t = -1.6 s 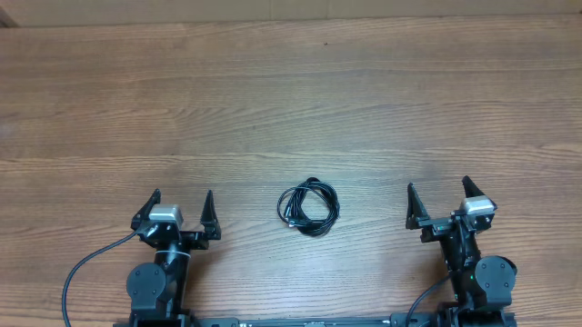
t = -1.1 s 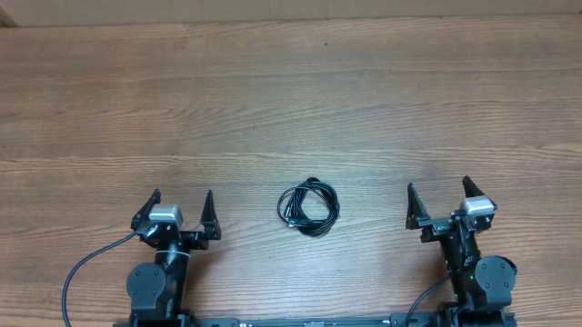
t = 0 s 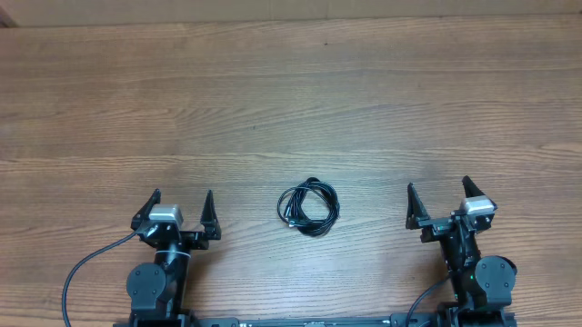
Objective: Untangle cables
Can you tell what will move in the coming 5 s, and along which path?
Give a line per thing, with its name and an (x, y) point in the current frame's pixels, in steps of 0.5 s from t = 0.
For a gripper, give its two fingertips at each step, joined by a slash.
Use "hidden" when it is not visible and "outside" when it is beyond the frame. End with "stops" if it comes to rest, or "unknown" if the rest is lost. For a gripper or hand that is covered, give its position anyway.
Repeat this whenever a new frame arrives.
robot's left gripper: (161, 191)/(209, 191) (161, 191)/(209, 191) (161, 191)/(209, 191) (161, 191)/(209, 191) (161, 191)/(209, 191) (161, 191)/(209, 191) (161, 201)/(209, 201) (166, 196)/(215, 198) (215, 183)/(257, 185) (275, 164)/(312, 176) (284, 189)/(307, 203)

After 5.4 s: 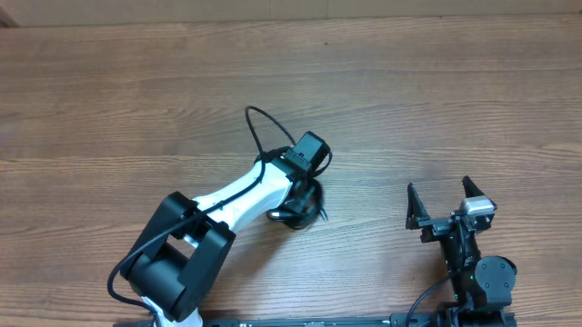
black coiled cable bundle: (296, 203) (269, 194) (267, 193) (271, 193) (271, 193) (271, 193) (271, 193) (271, 193) (271, 205) (281, 192) (290, 181)
robot's left gripper: (281, 191)/(282, 192) (237, 186)/(263, 187) (249, 177)/(279, 187) (274, 181)/(301, 191) (295, 192)/(316, 198) (288, 194)/(305, 198) (286, 202)/(296, 203) (283, 202)/(299, 203) (287, 211)/(289, 212) (298, 196)/(299, 196) (287, 171)/(323, 194)

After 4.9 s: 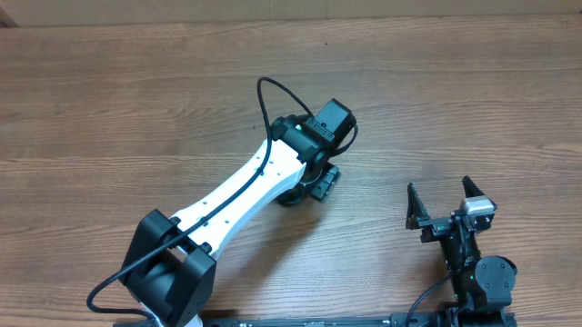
black coiled cable bundle: (289, 181) (292, 182) (294, 183) (294, 183) (294, 183) (293, 183) (292, 181) (304, 172) (317, 173) (322, 178) (317, 184)
robot's left gripper: (293, 173)/(321, 188) (278, 175)/(322, 188) (262, 184)/(301, 166) (251, 155)/(294, 157) (260, 164)/(292, 172) (268, 183)/(285, 186) (273, 184)/(274, 184) (287, 158)/(287, 158) (303, 168)/(304, 168) (306, 169)/(309, 171) (302, 142)/(310, 145)
robot's right gripper: (412, 186)/(461, 178) (412, 186)/(461, 178) (412, 186)/(462, 178) (412, 186)/(462, 178) (412, 186)/(461, 178) (406, 187)/(434, 182) (391, 192)/(416, 193) (360, 192)/(374, 189) (330, 186)/(342, 185) (333, 179)/(333, 179) (331, 187)/(331, 187)

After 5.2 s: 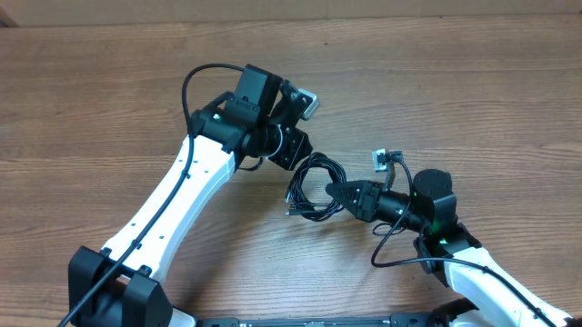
black coiled cable bundle: (316, 186) (314, 188) (315, 190) (317, 191) (295, 178) (271, 165) (263, 156) (288, 154) (305, 153) stops
robot's left gripper: (302, 147)/(309, 150) (304, 153)/(311, 157) (309, 163)/(309, 163) (321, 161)/(321, 161) (305, 155)/(306, 155) (246, 151)/(246, 150) (264, 163)/(266, 162) (295, 141)/(295, 141) (261, 145)/(274, 137) (237, 144)/(249, 136) (223, 149)/(253, 132)
robot's right gripper: (330, 188)/(330, 188) (328, 190)/(329, 190) (326, 191)/(327, 190) (325, 187)/(325, 187) (327, 180)/(327, 179) (322, 188)/(332, 189) (326, 182)/(343, 187) (331, 183)/(350, 192) (331, 182)/(353, 189) (337, 167)/(364, 170) (323, 149)/(351, 152)

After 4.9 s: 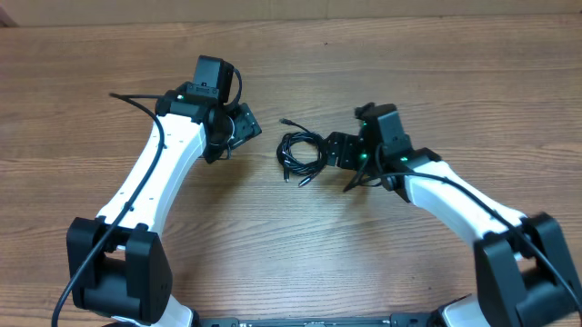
black coiled cable bundle: (305, 153) (305, 153) (301, 154) (294, 155) (296, 167) (297, 172) (297, 173) (298, 174) (298, 174) (297, 172) (294, 171)
robot's left gripper: (224, 148)/(253, 130) (221, 150)/(255, 132) (221, 150)/(255, 132) (231, 153)/(268, 145) (250, 148)/(277, 147) (250, 121)/(270, 119) (280, 161)/(295, 161) (271, 181)/(290, 179) (278, 181)/(296, 178) (287, 174)/(295, 173) (287, 170)/(287, 170)
robot's right gripper: (323, 147)/(352, 152) (319, 154)/(344, 146) (320, 148)/(321, 148) (316, 145)/(316, 145) (317, 154)/(317, 154) (318, 160)/(318, 160) (318, 160)/(318, 160) (317, 161)/(317, 161) (316, 161)/(316, 161) (308, 162)/(308, 161) (309, 166)/(309, 166)

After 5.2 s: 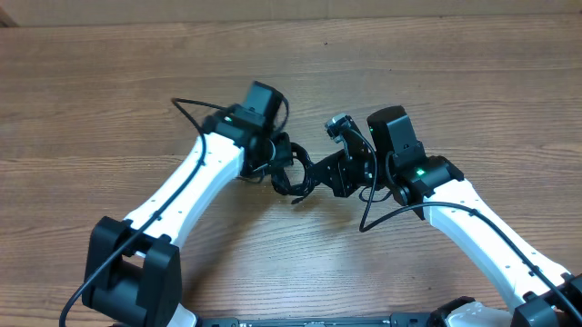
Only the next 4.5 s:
black coiled cable bundle: (292, 170) (279, 160) (246, 130) (259, 136) (266, 138) (270, 148) (273, 164) (270, 170) (280, 165) (293, 158)
robot's left gripper: (279, 162)/(279, 162) (275, 156)/(275, 156) (228, 130)/(228, 130) (244, 137)/(244, 136) (252, 139)/(252, 139) (252, 120)/(252, 120) (243, 126)/(244, 126) (239, 128)/(241, 127) (164, 133)/(208, 118) (157, 130)/(191, 102)
robot's right gripper: (312, 172)/(312, 172) (314, 174)/(314, 174) (325, 177)/(330, 175) (288, 161)/(312, 150) (276, 143)/(277, 142) (281, 170)/(281, 170) (287, 184)/(287, 184) (282, 185)/(282, 185) (309, 164)/(309, 163) (315, 173)/(315, 173)

